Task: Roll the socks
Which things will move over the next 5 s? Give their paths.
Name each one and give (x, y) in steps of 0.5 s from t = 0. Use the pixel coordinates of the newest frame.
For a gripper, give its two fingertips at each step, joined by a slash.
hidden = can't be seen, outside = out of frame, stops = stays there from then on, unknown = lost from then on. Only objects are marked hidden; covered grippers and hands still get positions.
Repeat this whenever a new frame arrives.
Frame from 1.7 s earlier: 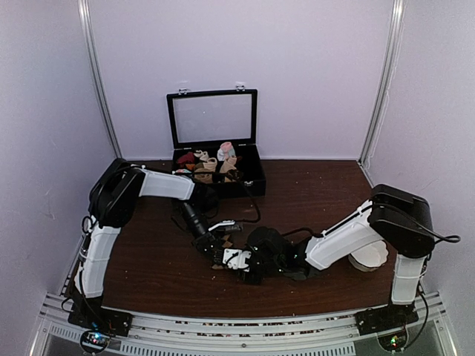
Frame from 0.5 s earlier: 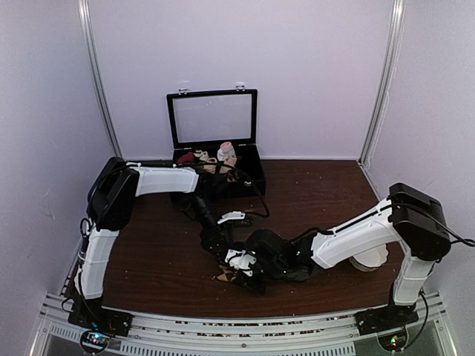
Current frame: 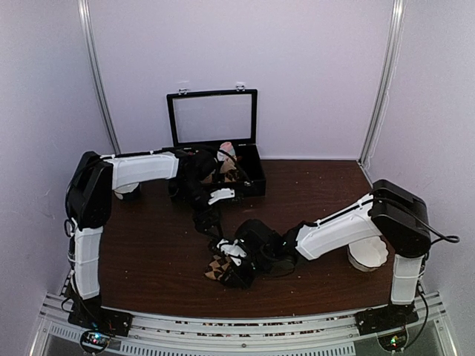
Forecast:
left gripper: (215, 240)/(223, 237) (213, 254)/(225, 250) (211, 269)/(228, 262) (209, 283)/(230, 275) (208, 256)/(220, 248) (219, 253)/(229, 249) (221, 253)/(230, 250) (223, 253)/(232, 250) (225, 236)/(235, 233) (207, 216)/(220, 213) (210, 282)/(233, 276)
right gripper: (221, 283)/(225, 277) (223, 282)/(227, 276) (225, 282)/(229, 276) (226, 282)/(231, 275) (225, 282)/(229, 277) (225, 284)/(228, 279) (223, 286)/(226, 280) (221, 286)/(224, 280) (222, 288)/(225, 282) (226, 291)/(229, 285) (226, 291)/(230, 284)

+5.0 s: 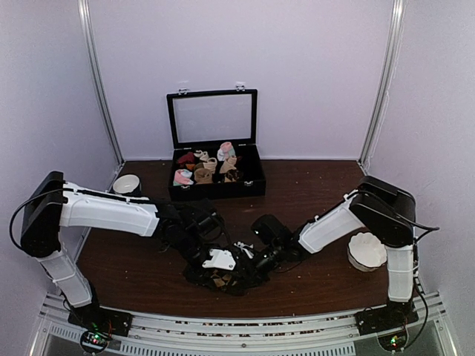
brown argyle socks: (220, 274) (223, 271) (225, 266) (224, 258) (222, 259) (220, 262) (219, 261) (216, 257) (216, 255) (226, 262) (236, 274)
left gripper: (210, 288)/(235, 281) (213, 280)/(231, 275) (215, 271)/(228, 268) (214, 261)/(223, 257) (214, 265)/(221, 262) (213, 269)/(219, 265) (212, 269)/(218, 265) (205, 259)/(211, 255) (205, 252)/(212, 248) (225, 259)/(235, 254) (242, 267)/(252, 263)
right gripper: (226, 291)/(230, 284) (230, 284)/(233, 277) (239, 276)/(241, 267) (277, 259)/(268, 245) (236, 270)/(245, 265) (222, 274)/(226, 267) (220, 274)/(223, 266) (217, 273)/(220, 266) (217, 273)/(220, 266) (225, 280)/(228, 273) (234, 291)/(237, 285)

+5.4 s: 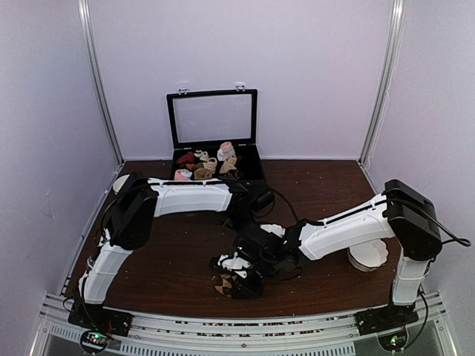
brown argyle socks: (226, 283) (223, 286) (229, 281) (229, 283) (231, 282) (230, 281) (226, 277) (220, 268) (219, 270) (215, 272) (212, 272)
left gripper: (243, 262)/(253, 258) (231, 235)/(240, 234) (213, 277)/(246, 255) (215, 296)/(240, 284) (223, 287)/(241, 284) (224, 286)/(238, 283) (222, 281)/(230, 278) (215, 272)/(221, 268) (214, 272)/(220, 269) (212, 269)/(219, 266) (210, 265)/(218, 260)
right gripper: (230, 295)/(233, 289) (225, 300)/(228, 294) (231, 294)/(235, 289) (233, 290)/(237, 284) (236, 287)/(239, 280) (238, 286)/(241, 278) (237, 282)/(240, 275) (256, 287)/(247, 275) (272, 280)/(257, 258) (241, 281)/(237, 269) (222, 280)/(224, 274)

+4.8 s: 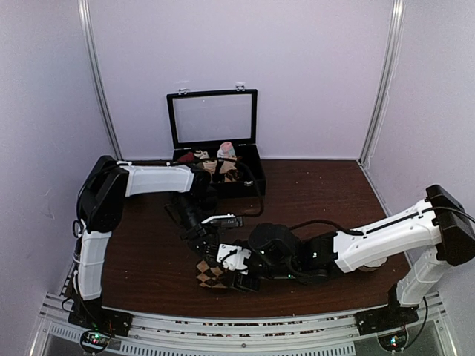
brown argyle socks: (212, 274) (214, 269) (215, 258) (208, 255) (206, 257) (209, 241) (208, 233) (207, 239) (205, 238) (202, 237) (200, 236)
left gripper: (211, 267)/(218, 263) (208, 261)/(217, 254) (198, 249)/(220, 228) (202, 248)/(229, 224) (204, 244)/(230, 223) (189, 227)/(213, 204) (188, 221)/(206, 196) (203, 235)/(225, 206) (201, 233)/(219, 202) (199, 229)/(212, 197) (196, 232)/(209, 199)
right gripper: (220, 282)/(223, 276) (226, 275)/(228, 269) (227, 260)/(228, 254) (219, 253)/(219, 247) (216, 254)/(217, 249) (220, 240)/(221, 235) (220, 232)/(221, 227) (218, 236)/(219, 232) (217, 236)/(217, 231) (215, 235)/(216, 230) (213, 234)/(213, 229)

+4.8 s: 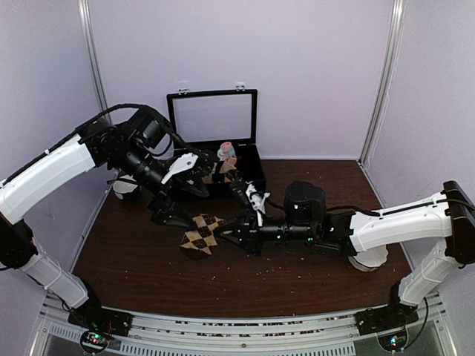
brown argyle socks: (200, 236) (199, 235) (198, 230) (199, 222) (201, 216) (202, 209) (203, 207) (203, 208) (201, 208) (195, 208) (197, 203)
left gripper: (197, 227)/(208, 194) (193, 243)/(213, 211) (196, 243)/(213, 221) (199, 233)/(214, 224) (202, 229)/(213, 222) (206, 225)/(211, 219) (209, 224)/(212, 218) (210, 225)/(214, 220) (209, 226)/(212, 220) (202, 229)/(206, 220) (198, 220)/(207, 212)
right gripper: (214, 234)/(215, 229) (210, 234)/(211, 228) (208, 234)/(209, 228) (202, 228)/(204, 222) (219, 211)/(232, 201) (237, 193)/(263, 179) (240, 198)/(268, 175) (217, 208)/(233, 176) (206, 209)/(217, 190) (199, 204)/(202, 199) (203, 199)/(205, 193)

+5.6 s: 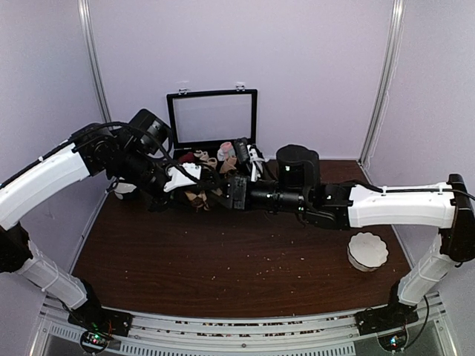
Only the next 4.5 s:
brown argyle socks: (200, 197) (206, 183) (204, 185) (232, 174) (258, 164) (267, 164) (270, 166) (274, 167) (267, 176) (270, 186)
black box with glass lid: (217, 159) (217, 159) (217, 159) (217, 159) (217, 159) (217, 159) (217, 159) (214, 166) (224, 196) (225, 202)
left gripper: (193, 211)/(209, 202) (194, 199)/(194, 189) (197, 205)/(199, 198) (193, 201)/(198, 195) (195, 194)/(203, 191) (204, 191)/(212, 188) (209, 191)/(216, 189) (206, 198)/(213, 196) (210, 240)/(218, 238) (208, 251)/(217, 249)
right gripper: (206, 193)/(208, 186) (209, 191)/(211, 186) (204, 184)/(206, 180) (236, 169)/(237, 164) (261, 161)/(263, 155) (268, 161)/(270, 156) (271, 163)/(272, 158) (275, 165)/(277, 159) (266, 177)/(268, 172) (267, 188)/(270, 182)

